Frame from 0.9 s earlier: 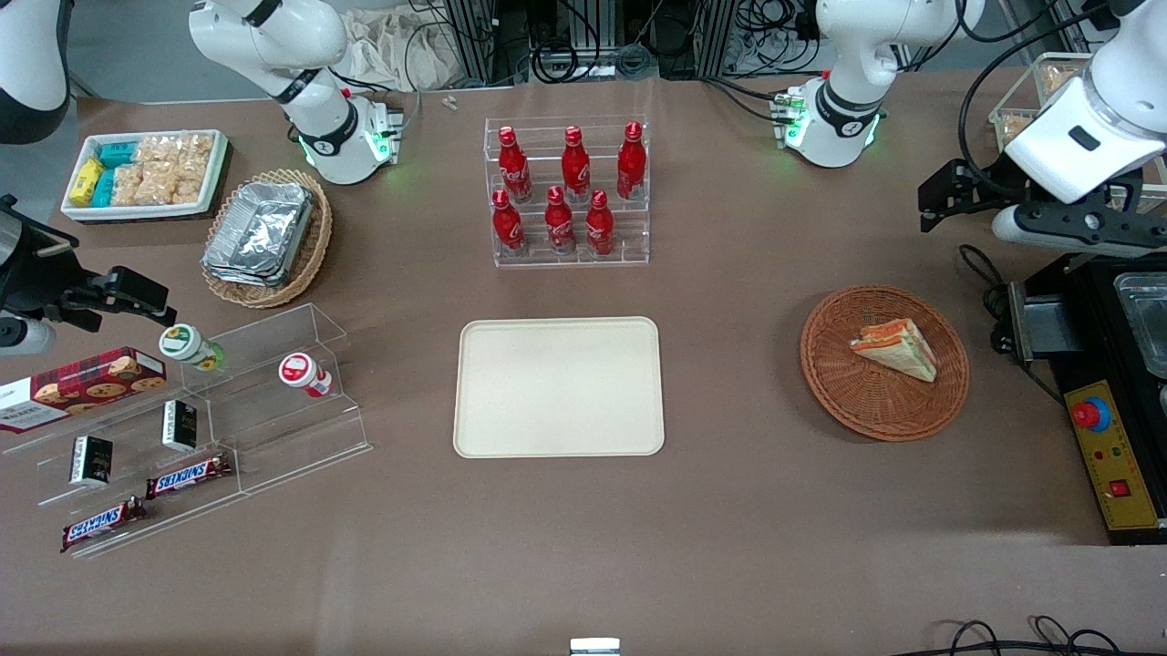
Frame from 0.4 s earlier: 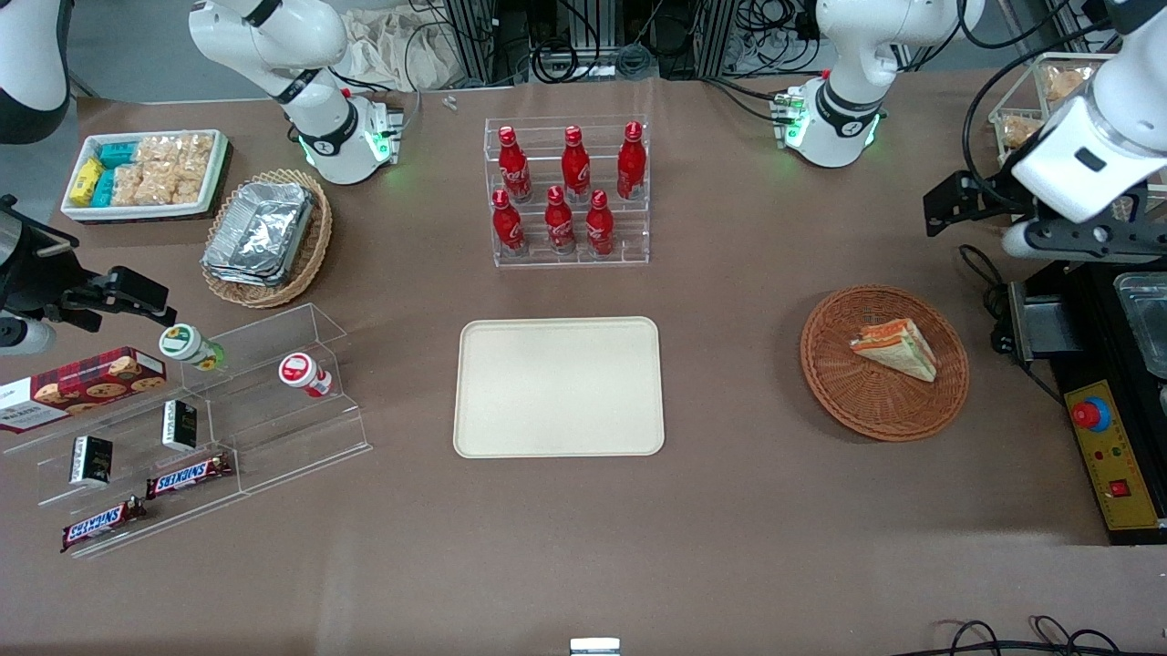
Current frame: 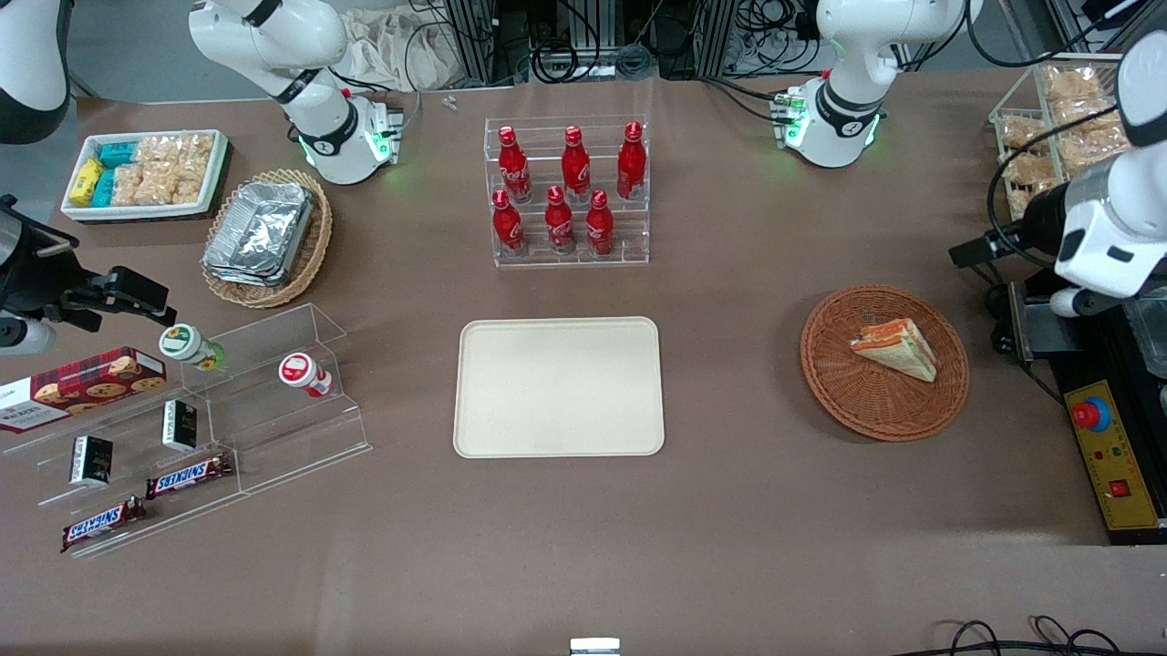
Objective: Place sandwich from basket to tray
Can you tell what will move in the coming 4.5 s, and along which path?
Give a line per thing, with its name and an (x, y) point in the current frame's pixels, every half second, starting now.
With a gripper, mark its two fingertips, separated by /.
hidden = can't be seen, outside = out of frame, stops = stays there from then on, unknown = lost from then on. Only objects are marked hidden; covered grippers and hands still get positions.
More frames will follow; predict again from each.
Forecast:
triangular sandwich: (897, 348) (897, 348) (897, 348) (884, 344) (812, 323) (722, 325) (638, 362) (631, 380) stops
right gripper: (952, 250)/(959, 266) (931, 309)/(940, 327) (910, 343)/(904, 369) (889, 333)/(880, 358) (818, 312)/(806, 334) (730, 320)/(713, 333) (651, 369)/(624, 369) (646, 393)/(616, 393) (692, 382)/(655, 383) (751, 359)/(706, 363)

